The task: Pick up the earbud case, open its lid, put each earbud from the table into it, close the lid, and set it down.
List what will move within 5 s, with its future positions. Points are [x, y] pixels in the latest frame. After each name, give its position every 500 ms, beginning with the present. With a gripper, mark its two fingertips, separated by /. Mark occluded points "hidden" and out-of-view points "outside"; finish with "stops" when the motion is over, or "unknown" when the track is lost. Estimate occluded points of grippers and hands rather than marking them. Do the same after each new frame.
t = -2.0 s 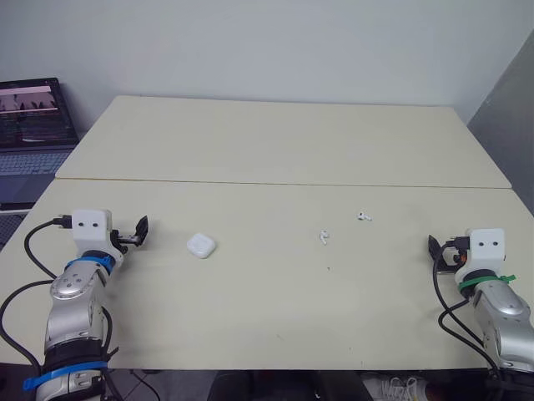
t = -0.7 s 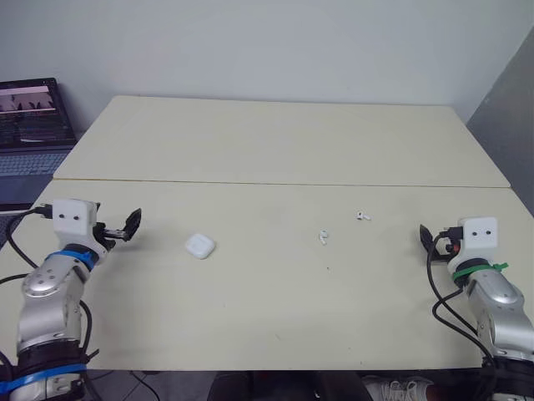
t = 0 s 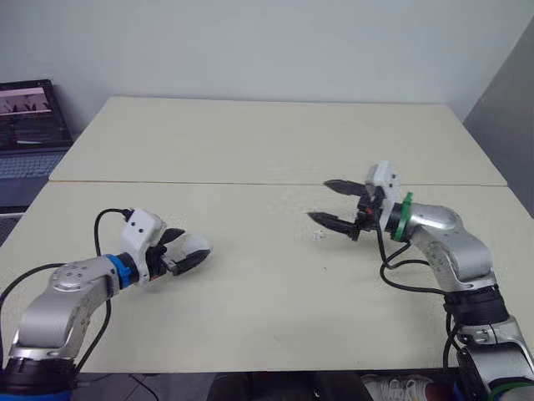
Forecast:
white earbud case: [200, 246] [198, 246] [230, 198] [264, 187] [272, 186] [273, 183] [278, 181] [274, 194] stops
left gripper: [185, 231]/[210, 251] [189, 234]/[210, 252] [226, 184]/[241, 211] [264, 170]/[266, 204] [273, 169]/[272, 204] [272, 167]/[274, 205] [270, 165]/[276, 211] [267, 170]/[266, 211] [273, 176]/[271, 209] [275, 183]/[273, 205] [274, 186]/[272, 205]
right gripper: [307, 213]/[324, 183] [295, 237]/[305, 200] [286, 225]/[298, 200] [263, 208]/[277, 190] [256, 203]/[271, 188] [263, 197]/[273, 189] [268, 193]/[278, 186] [271, 204]/[278, 192] stops

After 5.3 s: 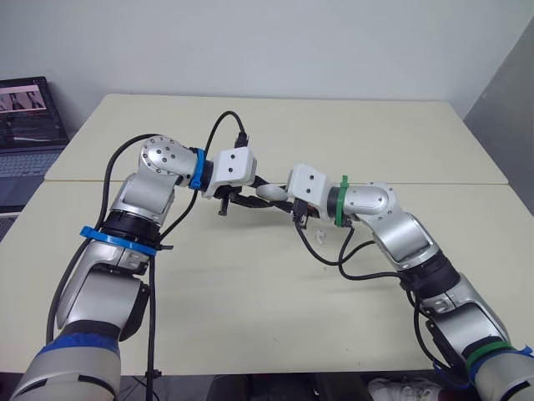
white earbud case: [272, 193] [278, 199] [279, 202] [275, 200] [275, 198] [272, 195] [271, 191] [277, 192] [278, 189] [280, 193] [263, 173]
left gripper: [274, 187]/[272, 205] [275, 183]/[272, 205] [276, 182]/[272, 207] [275, 185]/[271, 209] [274, 188]/[271, 207] [271, 188]/[271, 203] [267, 185]/[272, 199] [272, 186]/[278, 199] [273, 183]/[281, 198] [275, 189]/[282, 204] [257, 174]/[267, 184]
right gripper: [270, 202]/[278, 190] [275, 208]/[282, 194] [276, 211]/[283, 196] [273, 209]/[281, 195] [272, 208]/[280, 193] [275, 207]/[285, 188] [285, 204]/[304, 173] [278, 190]/[299, 161] [280, 196]/[300, 167] [283, 182]/[304, 158] [298, 199]/[321, 180]

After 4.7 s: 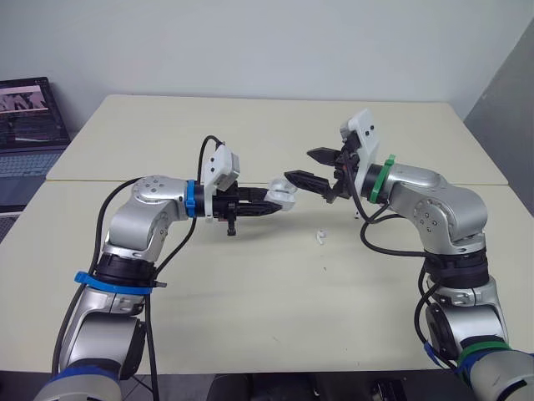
white earbud case: [281, 195] [250, 159] [239, 151] [237, 152] [236, 152] [234, 153] [235, 156] [234, 156] stops
white earbud: [322, 237] [322, 237] [322, 237] [324, 240] [325, 243] [327, 246] [340, 254] stops
left gripper: [276, 192]/[282, 207] [244, 162]/[258, 168] [233, 155]/[249, 160] [231, 155]/[247, 160] [230, 156]/[246, 161] [229, 156]/[244, 162] [229, 160]/[245, 165] [228, 160]/[244, 165] [229, 160]/[245, 166] [227, 161]/[244, 167] [225, 162]/[242, 167]
right gripper: [284, 174]/[306, 152] [307, 216]/[330, 199] [304, 227]/[329, 216] [312, 235]/[330, 226] [320, 243]/[332, 237] [329, 251]/[334, 247] [345, 272]/[350, 260] [351, 266]/[356, 251] [335, 258]/[335, 243] [335, 258]/[335, 246] [335, 258]/[335, 249]

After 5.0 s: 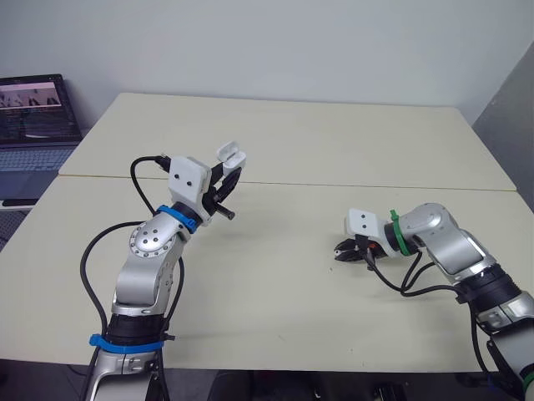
white earbud case: [231, 158] [237, 173] [236, 175] [236, 175] [236, 176] [235, 177] [273, 168] [290, 159] [289, 157] [287, 156] [292, 158]
white earbud: [341, 253] [421, 266] [455, 282] [460, 287] [462, 289] [463, 292] [355, 195] [303, 147] [296, 152] [293, 153] [287, 145]
left gripper: [225, 162]/[242, 167] [231, 176]/[247, 180] [231, 179]/[246, 183] [231, 179]/[246, 184] [231, 180]/[246, 185] [230, 181]/[245, 185] [267, 172]/[282, 177] [283, 164]/[299, 169] [283, 161]/[299, 167] [281, 160]/[297, 166] [286, 161]/[302, 167]
right gripper: [335, 258]/[335, 249] [417, 271]/[415, 262] [449, 287]/[449, 279] [454, 292]/[455, 284] [456, 294]/[457, 286] [457, 297]/[458, 288] [349, 198]/[355, 190] [298, 146]/[306, 141] [292, 149]/[300, 145] [289, 150]/[297, 146] [283, 139]/[291, 137]

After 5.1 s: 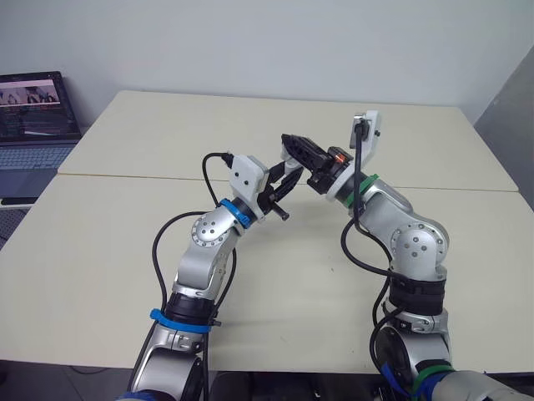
white earbud case: [293, 158] [292, 158] [290, 161] [289, 163] [279, 169] [281, 168] [281, 168] [281, 174] [280, 174] [279, 173] [285, 170]
white earbud: [286, 143] [287, 155] [286, 163] [286, 167] [278, 173] [279, 172] [279, 172] [279, 178] [278, 178] [277, 177] [283, 174]
white earbud: hidden hidden hidden [364, 217] [364, 217] [364, 217] [379, 227] [440, 273] [454, 283] [455, 284] [413, 245]
left gripper: [287, 161]/[303, 167] [286, 162]/[301, 169] [284, 165]/[299, 171] [282, 167]/[298, 172] [273, 172]/[288, 179] [275, 172]/[290, 178] [275, 172]/[290, 178] [275, 178]/[290, 184] [274, 178]/[289, 184] [273, 177]/[288, 183] [278, 174]/[294, 180]
right gripper: [282, 136]/[290, 134] [285, 149]/[293, 146] [282, 156]/[293, 152] [309, 152]/[324, 149] [365, 211]/[380, 196] [358, 218]/[369, 204] [370, 230]/[376, 222] [433, 278]/[436, 268] [447, 288]/[449, 278] [449, 289]/[451, 279] [408, 247]/[410, 239]

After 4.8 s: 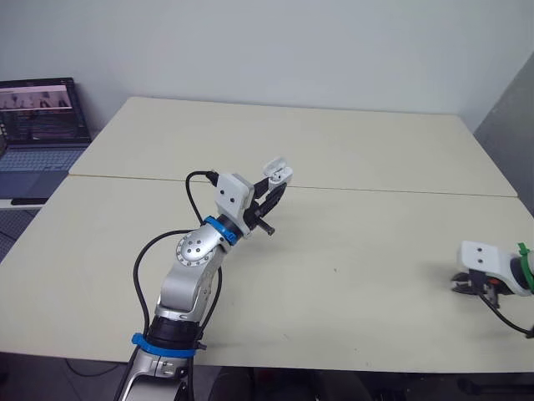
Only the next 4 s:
white earbud case: [278, 172] [295, 168] [302, 166] [301, 164] [305, 185] [315, 209] [311, 215] [305, 227] [302, 244]
white earbud: [276, 176] [292, 171] [299, 169] [297, 167] [301, 188] [311, 212] hidden hidden hidden
white earbud: [456, 284] [349, 187] [309, 154] [308, 162] [312, 185] [322, 211] hidden hidden hidden
left gripper: [272, 176]/[287, 182] [288, 171]/[304, 177] [295, 169]/[311, 175] [293, 168]/[309, 175] [297, 188]/[311, 197] [305, 211]/[319, 223] [302, 215]/[316, 224] [299, 225]/[310, 231] [300, 242]/[307, 246]
right gripper: [451, 289]/[451, 279] [343, 185]/[349, 178] [305, 150]/[312, 145] [302, 165]/[316, 155] [340, 180]/[350, 170] [315, 186]/[322, 181] [328, 201]/[333, 193] [344, 228]/[351, 206] [342, 251]/[355, 215]

